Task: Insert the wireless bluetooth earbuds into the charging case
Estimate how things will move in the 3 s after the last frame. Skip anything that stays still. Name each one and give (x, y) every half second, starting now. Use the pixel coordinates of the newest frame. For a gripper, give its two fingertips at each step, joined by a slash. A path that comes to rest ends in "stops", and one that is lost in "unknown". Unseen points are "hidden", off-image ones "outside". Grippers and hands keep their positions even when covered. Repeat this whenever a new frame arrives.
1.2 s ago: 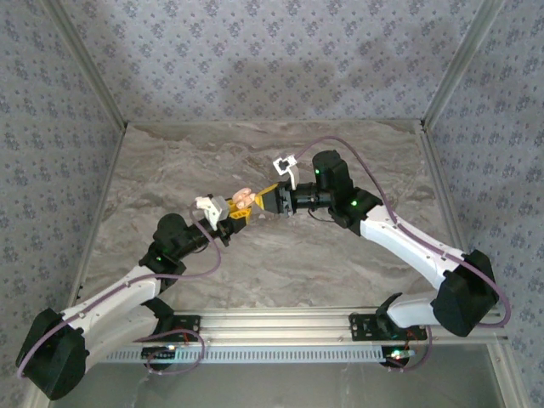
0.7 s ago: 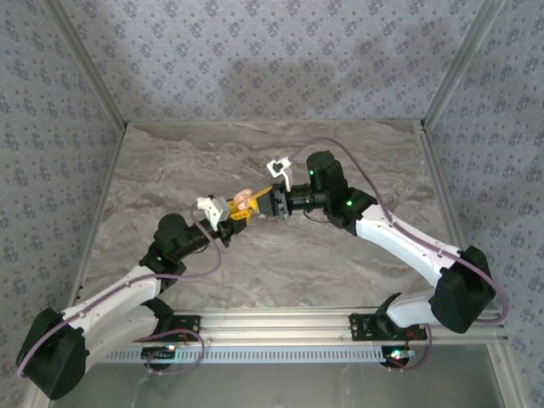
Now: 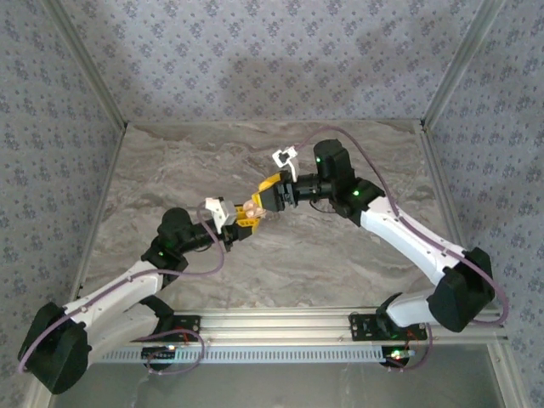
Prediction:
pink earbud charging case: (252, 208) (257, 207) (269, 210) (276, 227) (269, 230) stops
robot's left gripper: (256, 213)/(259, 219) (257, 211)/(260, 217) (275, 203)/(278, 205) (274, 233)/(278, 234) (244, 220)/(264, 223) (163, 195)/(194, 194) (149, 208)/(178, 202)
robot's right gripper: (253, 197)/(260, 188) (254, 208)/(256, 203) (299, 191)/(309, 192) (307, 195)/(318, 197) (316, 195)/(334, 199) (359, 204)/(389, 208) (357, 204)/(386, 204)

